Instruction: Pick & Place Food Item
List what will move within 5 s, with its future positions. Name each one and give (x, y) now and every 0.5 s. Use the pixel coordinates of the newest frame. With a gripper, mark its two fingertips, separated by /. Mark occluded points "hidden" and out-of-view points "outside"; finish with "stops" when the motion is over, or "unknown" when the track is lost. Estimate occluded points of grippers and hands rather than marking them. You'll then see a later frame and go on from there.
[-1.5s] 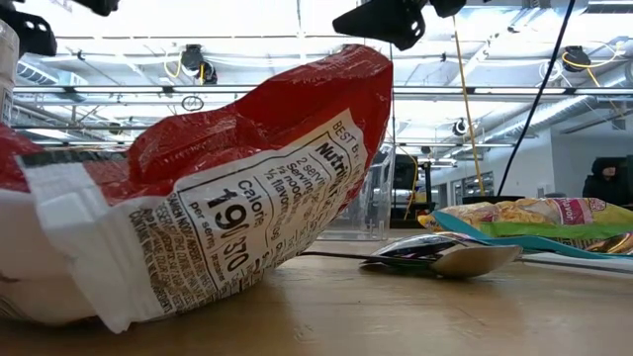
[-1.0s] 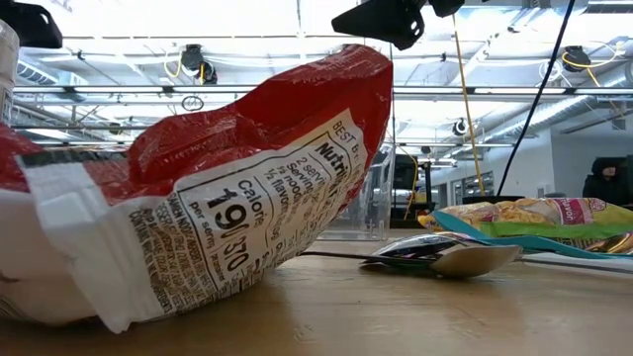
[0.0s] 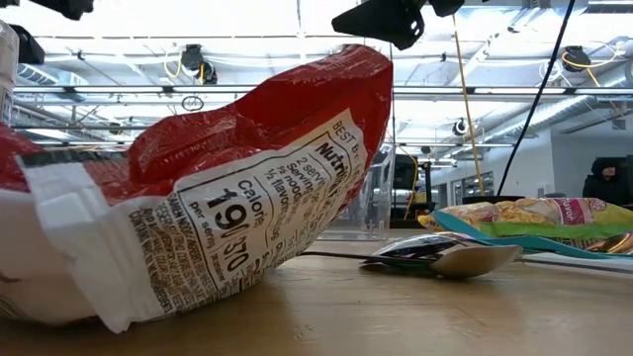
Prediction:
purple-label spice bottle: hidden hidden hidden hidden (122, 60) (185, 41) (183, 79) hidden hidden hidden hidden
robot's left gripper: outside outside outside outside (129, 31)/(123, 12) (176, 38)/(181, 31) (182, 82)/(188, 75) (149, 146)/(157, 142) (137, 179)/(147, 177) (129, 180)/(143, 180) (127, 157)/(143, 155)
robot's right gripper: outside/(333, 26) outside/(333, 26) outside/(333, 26) outside/(332, 24) outside/(328, 13) outside/(338, 6) outside outside/(397, 12) stops

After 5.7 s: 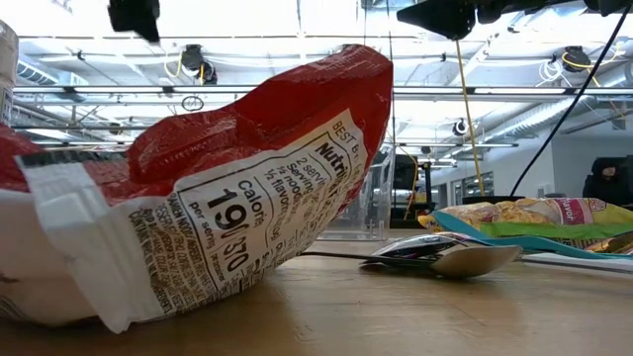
robot's left gripper: (160, 45)/(157, 6) outside (283, 103)/outside (140, 11)/outside outside outside (5, 47)/outside outside (24, 62)/outside outside (81, 107)/outside
robot's right gripper: outside/(398, 15) outside/(397, 13) outside/(397, 14) outside/(397, 14) outside/(399, 3) outside stops

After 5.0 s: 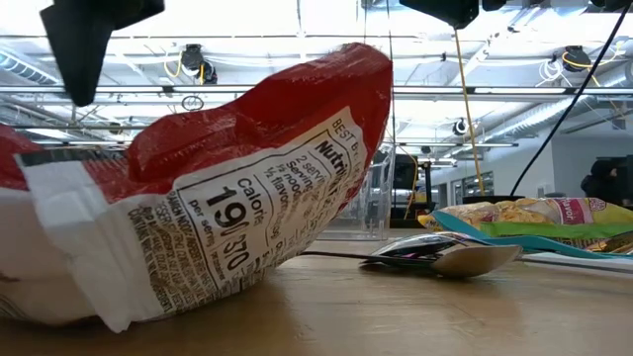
black-label seasoning jar: hidden hidden (178, 206) (170, 216) (170, 217) (173, 216) (163, 219) (175, 202) (204, 138) (231, 40) (254, 3)
red and white ramen packet: (188, 195) (183, 190) (361, 176) (394, 178) stops
robot's left gripper: (81, 107)/outside (102, 176)/outside (152, 225)/(49, 260) (153, 228)/(89, 245) (163, 262)/(75, 284) (163, 260)/(116, 268) (195, 229)/(149, 206) (190, 265)/(161, 262) (239, 107)/(231, 63) outside outside
robot's right gripper: outside outside outside outside outside outside outside outside outside outside/(403, 7) outside/(356, 20)

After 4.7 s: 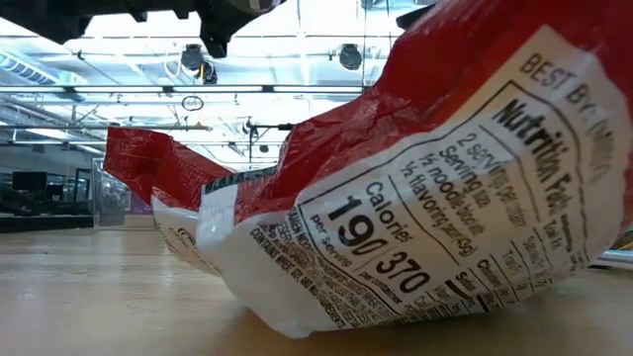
black-label seasoning jar: (242, 0) (261, 4) (269, 11) (272, 18) (301, 36) (307, 45) (307, 53) (294, 40) (245, 40) (201, 77) hidden
robot's left gripper: outside outside (298, 18)/outside (298, 26)/outside (285, 76)/(278, 12) (300, 15)/outside (312, 50)/(315, 13) (310, 43)/(312, 16) (242, 11)/outside (184, 92)/(199, 85) (180, 151)/(197, 146)
robot's right gripper: outside/(395, 22) outside outside outside/(250, 0) (270, 12)/(271, 42) (271, 41)/(271, 67) (276, 65)/(277, 85) (278, 60)/(278, 84) (362, 38)/(347, 66) outside/(392, 22) outside/(392, 22)

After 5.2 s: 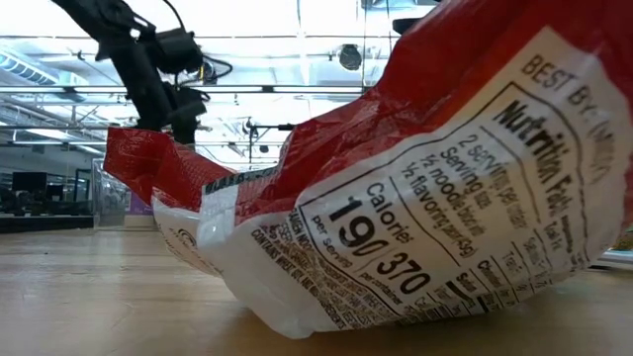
robot's left gripper: (179, 169)/(197, 166) (189, 179)/(206, 176) (182, 176)/(206, 173) (194, 107)/(208, 96) (185, 73)/(186, 53) (179, 73)/(171, 52) (179, 67)/(168, 46) stops
robot's right gripper: outside/(392, 22) outside/(392, 24) outside/(392, 25) outside/(398, 23) outside/(438, 12) outside (446, 17)/(446, 53) (437, 117)/(456, 131) (468, 176)/(497, 183) (459, 205)/(488, 210) (467, 208)/(481, 211)

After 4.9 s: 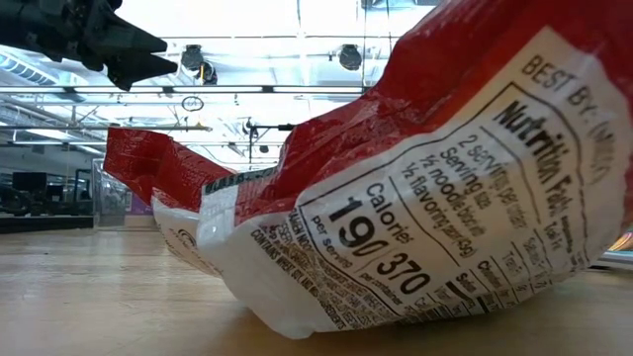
yellow and green ramen packet: hidden hidden hidden hidden hidden (320, 136) (299, 166) (290, 173) hidden hidden hidden
robot's right gripper: (465, 208)/(482, 212) (471, 209)/(476, 210) (450, 177)/(450, 177) (423, 120)/(423, 120) (378, 91)/(378, 91) (331, 98)/(331, 98) (304, 129)/(304, 129) (289, 144)/(289, 144) (286, 142)/(289, 142) (309, 128)/(318, 129) (402, 123)/(410, 129)

